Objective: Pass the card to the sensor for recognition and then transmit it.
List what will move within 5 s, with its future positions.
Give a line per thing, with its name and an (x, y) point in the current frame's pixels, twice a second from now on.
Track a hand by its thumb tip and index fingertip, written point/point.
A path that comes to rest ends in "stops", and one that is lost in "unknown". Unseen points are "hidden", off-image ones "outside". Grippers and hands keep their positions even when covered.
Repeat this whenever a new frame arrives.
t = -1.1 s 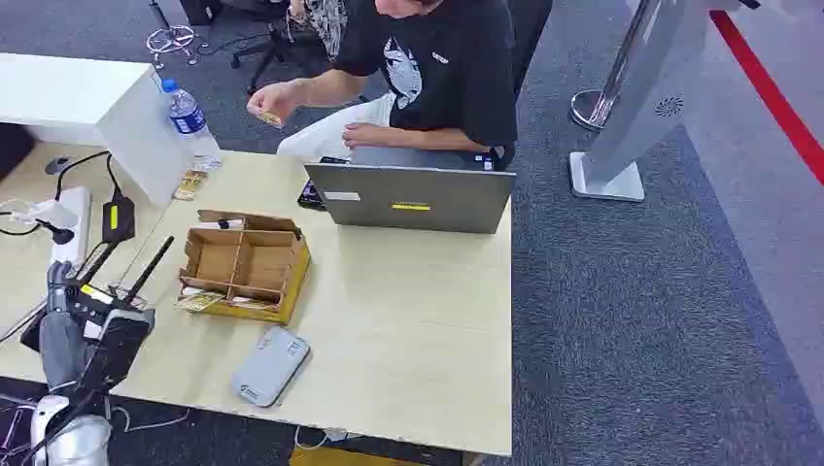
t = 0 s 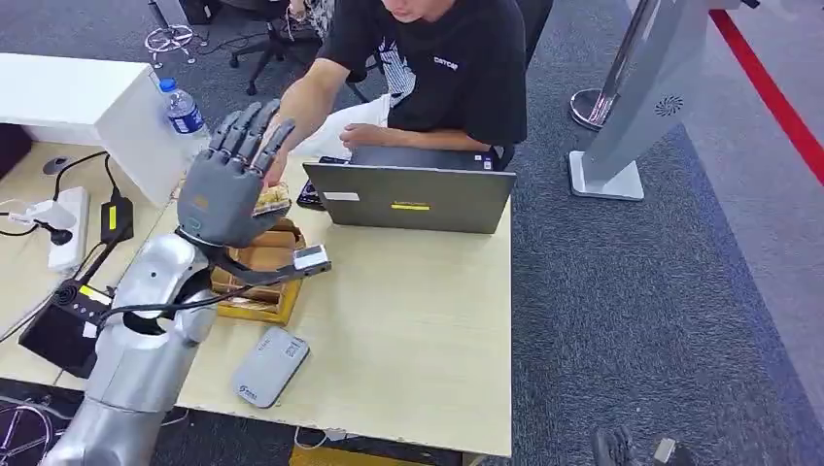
yellow card: (268, 201) (294, 216) (306, 249) (300, 308) (293, 322) (286, 297) (280, 264) (274, 232) (263, 178) (286, 123) (357, 113)
left robot hand: (287, 211)/(291, 124) (295, 230)/(298, 184) (298, 263)/(302, 243) (294, 317)/(299, 301) (286, 330)/(292, 316) (282, 304)/(286, 290) (280, 271)/(282, 256) (277, 238)/(278, 222) (260, 206)/(260, 180) (285, 240)/(287, 174) (295, 294)/(313, 226)
right robot hand: (600, 435)/(618, 429) (606, 441)/(628, 436) (609, 444)/(635, 440) outside outside outside outside (614, 445)/(642, 440) (606, 437)/(632, 433) stops
human hand on the left: (270, 188)/(257, 193) (276, 199)/(257, 204) (273, 196)/(254, 199) (256, 170)/(244, 173) (250, 166)/(240, 167) (248, 168)/(238, 174) (247, 171)/(237, 181) (245, 173)/(236, 189) (266, 177)/(249, 185) (270, 125)/(260, 135) (343, 109)/(339, 118)
human hand on the right: (346, 127)/(341, 136) (347, 127)/(342, 136) (349, 126)/(344, 136) (351, 127)/(347, 136) (353, 128)/(348, 137) (353, 130)/(347, 139) (353, 133)/(347, 141) (353, 135)/(346, 143) (354, 136)/(348, 144) (357, 132)/(348, 139) (361, 114)/(343, 121)

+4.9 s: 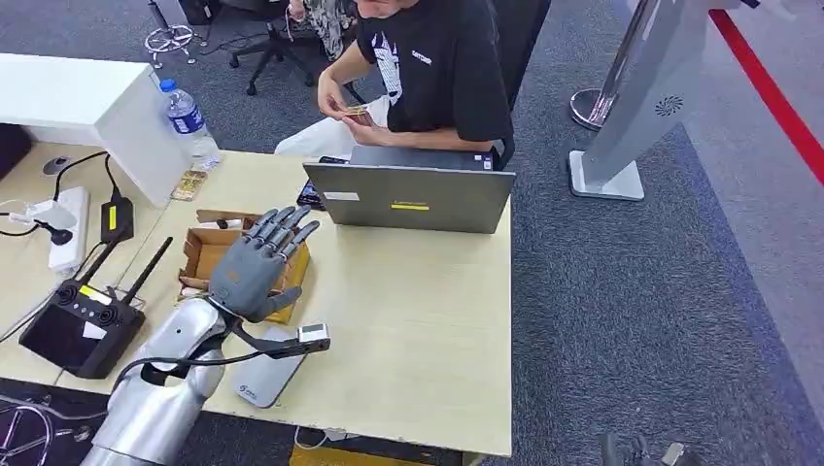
yellow card: (357, 113) hidden hidden hidden hidden hidden hidden (344, 132) (344, 131) (342, 135) (341, 139)
yellow card: hidden hidden hidden hidden hidden hidden hidden (238, 170) (237, 153) (264, 141) (337, 138)
left robot hand: (300, 292)/(317, 224) (277, 300)/(296, 234) (254, 309)/(275, 244) (248, 308)/(262, 262) (246, 305)/(252, 282) (237, 268)/(241, 252) (223, 207)/(229, 189) (212, 170)/(219, 152) (210, 176)/(201, 137) (212, 192)/(183, 117) outside
right robot hand: (608, 439)/(635, 435) (612, 442)/(638, 442) (617, 446)/(642, 449) (618, 447)/(642, 451) (618, 447)/(642, 451) (615, 444)/(640, 446) (611, 439)/(637, 437) (606, 436)/(633, 433) (606, 435)/(632, 433) (606, 435)/(632, 433) outside
human hand on the left: (342, 108)/(339, 117) (346, 113)/(342, 123) (349, 117)/(344, 129) (350, 118)/(345, 130) (350, 118)/(345, 130) (313, 126)/(310, 143) (252, 138)/(250, 164) (220, 151)/(218, 171) (214, 141)/(207, 145) (238, 128)/(239, 138) (337, 133)/(328, 140)
human hand on the right: (362, 113)/(344, 120) (357, 117)/(342, 125) (352, 120)/(340, 130) (352, 121)/(340, 131) (352, 121)/(340, 131) (350, 122)/(339, 133) (347, 123)/(337, 137) (344, 123)/(335, 137) (345, 121)/(335, 134) (342, 128)/(333, 138) (339, 139)/(333, 145)

